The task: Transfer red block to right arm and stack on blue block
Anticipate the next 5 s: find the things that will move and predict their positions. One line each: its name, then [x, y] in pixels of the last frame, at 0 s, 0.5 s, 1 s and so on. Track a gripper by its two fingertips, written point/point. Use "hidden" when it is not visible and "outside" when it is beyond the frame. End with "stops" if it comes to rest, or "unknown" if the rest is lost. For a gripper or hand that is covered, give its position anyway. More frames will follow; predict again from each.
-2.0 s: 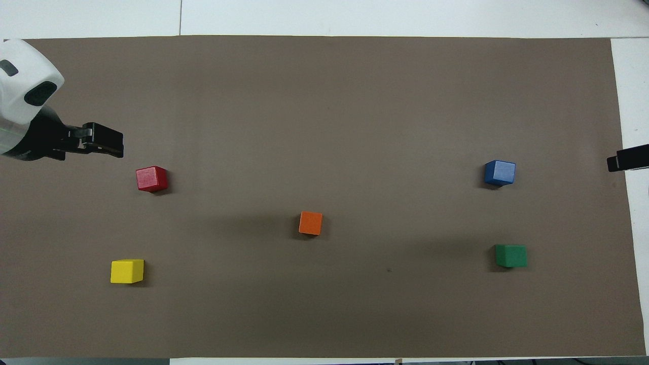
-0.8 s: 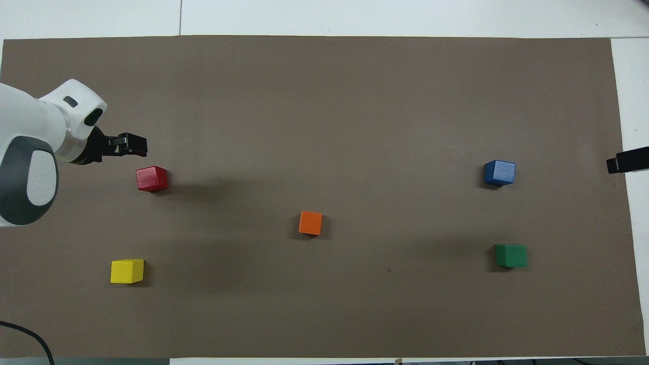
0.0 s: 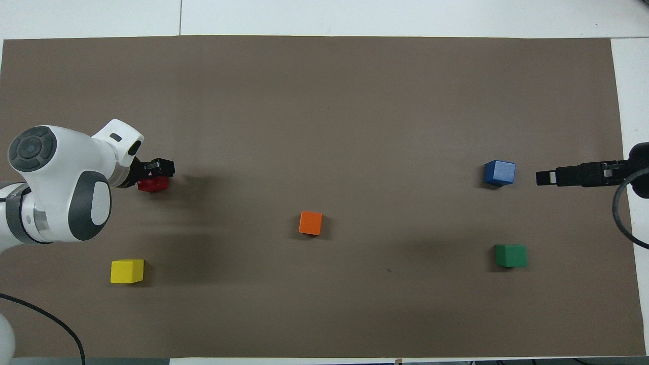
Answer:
red block: [152, 179] [153, 180] [184, 176] [283, 200] [352, 211] [370, 248] [372, 256] [369, 257] [365, 265] stops
robot's left gripper: [164, 169]/[129, 178] [161, 176]/[140, 181] [186, 161]/[164, 179] [298, 181]/[286, 214] [358, 190]/[353, 226] [375, 229]/[371, 263] [377, 237]/[372, 270] [374, 239]/[370, 272] [370, 246]/[366, 279] [370, 247]/[366, 280] [366, 237]/[359, 293]
robot's right gripper: [573, 176]/[540, 178] [525, 182]/[523, 185] [471, 192]/[495, 197] [430, 229]/[471, 242] [395, 256]/[442, 269] [364, 255]/[409, 265] [350, 254]/[396, 264] [348, 262]/[389, 271] [348, 272]/[376, 278] stops

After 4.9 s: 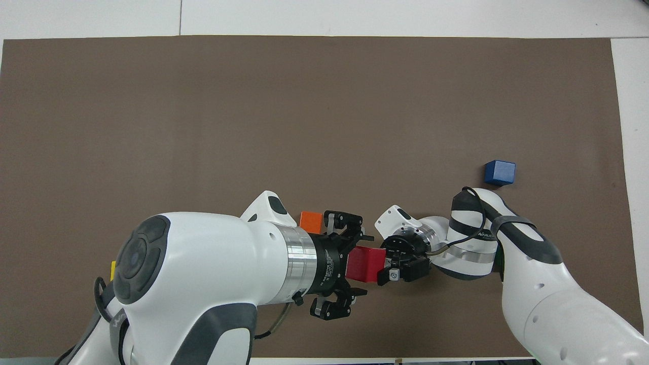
red block: [366, 265] [364, 258] [359, 229] [350, 184] [354, 158] [365, 155] [397, 166] [466, 179] [506, 170] [519, 156] [516, 158]
robot's left gripper: [368, 239]/[362, 288] [316, 226]/[304, 283] [211, 180]/[187, 224] [141, 152]/[111, 186] [123, 156]/[72, 164] [119, 126]/[67, 125] [133, 123]/[83, 125] [128, 137]/[77, 138] [124, 155]/[75, 155] stops
robot's right gripper: [349, 272]/[377, 278] [351, 269]/[379, 275] [346, 240]/[370, 245] [340, 197]/[357, 198] [345, 171]/[354, 167] [365, 174]/[362, 168] [404, 181]/[388, 178] [481, 188]/[457, 191] [523, 178]/[497, 184] [527, 162]/[502, 167] [528, 163]/[505, 165]

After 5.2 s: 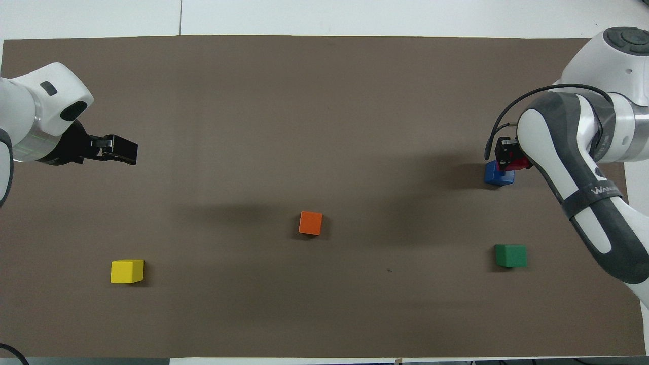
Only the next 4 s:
robot's left gripper: [126, 155]/[75, 155] [124, 155]/[73, 154] [122, 155]/[70, 154] [115, 157]/[61, 155] stops
robot's right gripper: [525, 164]/[502, 165] [518, 167]/[495, 167] [517, 168]/[495, 167] [528, 167]/[494, 165] [542, 154]/[501, 152] [590, 115]/[541, 120] [633, 144]/[579, 150] outside/[608, 160] outside/[596, 169]

